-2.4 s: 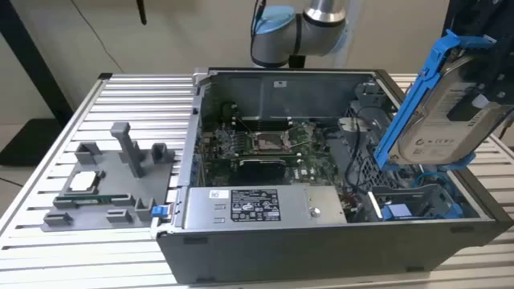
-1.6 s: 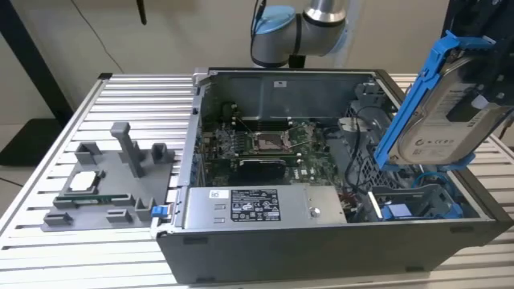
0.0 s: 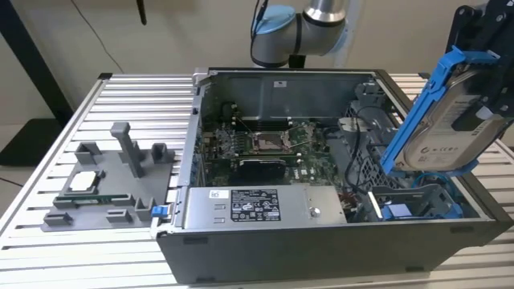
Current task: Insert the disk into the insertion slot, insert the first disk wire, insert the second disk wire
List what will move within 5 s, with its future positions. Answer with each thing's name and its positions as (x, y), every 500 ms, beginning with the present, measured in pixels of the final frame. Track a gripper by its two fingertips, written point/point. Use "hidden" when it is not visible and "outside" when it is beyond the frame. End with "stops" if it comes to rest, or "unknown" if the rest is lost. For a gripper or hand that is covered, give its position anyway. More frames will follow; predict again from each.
hard disk in blue caddy: (450, 115) (451, 116) (452, 118) (453, 119) (454, 121) (453, 123) (451, 127) (447, 134) (444, 139) (440, 145) (436, 150)
gripper: (455, 122)/(455, 122) (458, 124)/(458, 124) (457, 125)/(457, 125) (458, 126)/(458, 126) (458, 127)/(458, 127) (458, 128)/(458, 128) (456, 132)/(456, 132) (453, 138)/(453, 138) (449, 143)/(449, 143) (447, 148)/(447, 148) (444, 153)/(444, 153)

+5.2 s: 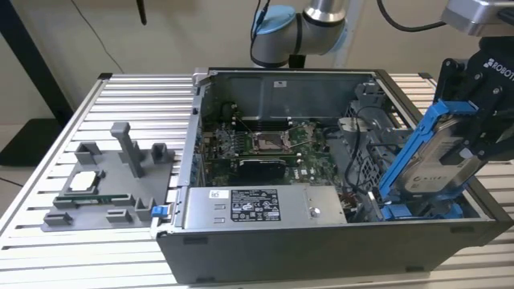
hard disk in blue caddy: (434, 153) (432, 156) (428, 159) (427, 161) (427, 162) (424, 164) (422, 166) (421, 167) (420, 169) stops
gripper: (443, 155)/(443, 155) (439, 158)/(439, 158) (436, 161)/(436, 161) (435, 162)/(435, 162) (435, 162)/(435, 162) (432, 164)/(432, 164) (428, 168)/(428, 168) (424, 172)/(424, 172) stops

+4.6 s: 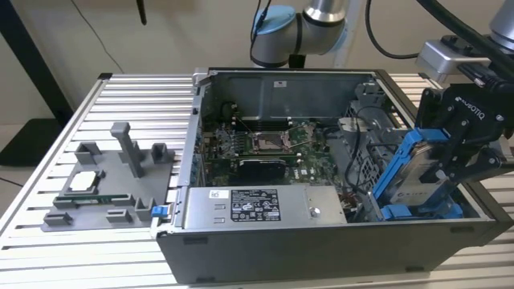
hard disk in blue caddy: (418, 171) (418, 171) (411, 185) (398, 208) stops
gripper: (423, 173)/(423, 173) (423, 173)/(423, 173) (412, 145)/(447, 193) (412, 145)/(447, 193) (413, 143)/(448, 191) (416, 137)/(453, 185) (414, 133)/(451, 180) (412, 131)/(448, 177) (411, 129)/(446, 175) (408, 125)/(441, 169) (403, 122)/(435, 165)

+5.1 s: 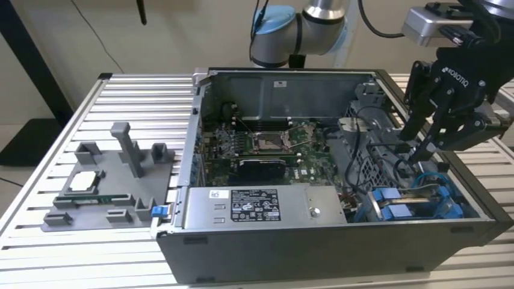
gripper: (403, 122)/(434, 165) (398, 124)/(428, 167) (397, 125)/(425, 169) (397, 124)/(424, 168) (396, 125)/(424, 168) (395, 124)/(422, 168) (394, 121)/(419, 165) (393, 119)/(418, 163) (393, 120)/(419, 164) (395, 120)/(421, 165) (395, 121)/(423, 167)

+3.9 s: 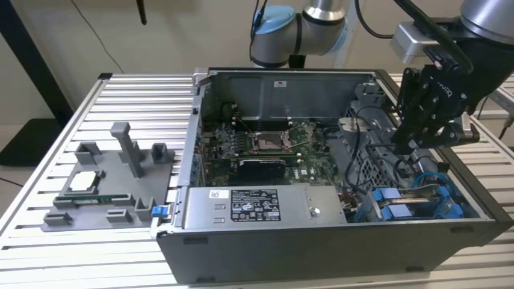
gripper: (393, 120)/(418, 164) (394, 120)/(420, 165) (395, 121)/(423, 167) (395, 120)/(422, 166) (395, 119)/(422, 165) (396, 120)/(423, 167) (396, 121)/(423, 168) (395, 121)/(422, 168) (403, 149)/(403, 149) stops

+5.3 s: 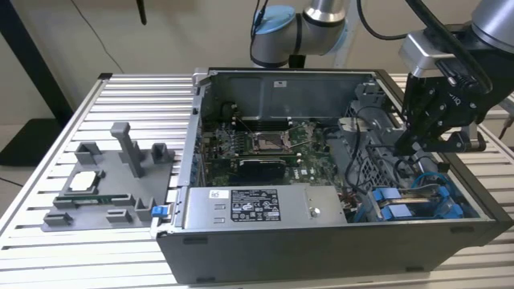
black disk cable: (385, 146) (386, 147) (388, 148) (390, 150) (392, 151) (393, 152) (394, 152) stops
gripper: (404, 149)/(404, 149) (410, 151)/(410, 151) (416, 156)/(416, 156) (420, 161)/(420, 161) (422, 164)/(422, 164) (422, 167)/(422, 167) (422, 168)/(422, 168) (423, 171)/(423, 171) (424, 174)/(424, 174) (423, 176)/(423, 176) (424, 179)/(424, 179)

